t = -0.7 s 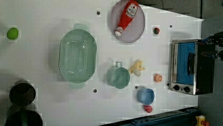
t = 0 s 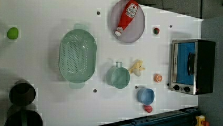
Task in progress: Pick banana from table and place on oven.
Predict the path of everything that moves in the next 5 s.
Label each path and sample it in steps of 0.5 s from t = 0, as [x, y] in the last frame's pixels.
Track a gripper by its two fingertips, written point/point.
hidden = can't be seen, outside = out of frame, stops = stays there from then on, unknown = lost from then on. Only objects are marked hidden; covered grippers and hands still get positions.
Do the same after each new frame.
peeled toy banana: [137, 68] [137, 68] [137, 68] [137, 68] [137, 68] [137, 68] [147, 69] [189, 65] [214, 72] [213, 71] [212, 70]
black robot gripper: outside outside [148, 67]/[159, 77] [140, 64]/[150, 74] [133, 67]/[142, 73] [132, 68]/[139, 72] [143, 70]/[149, 72] [189, 66]/[195, 70] [215, 71]/[220, 73] [213, 71]/[220, 74] outside

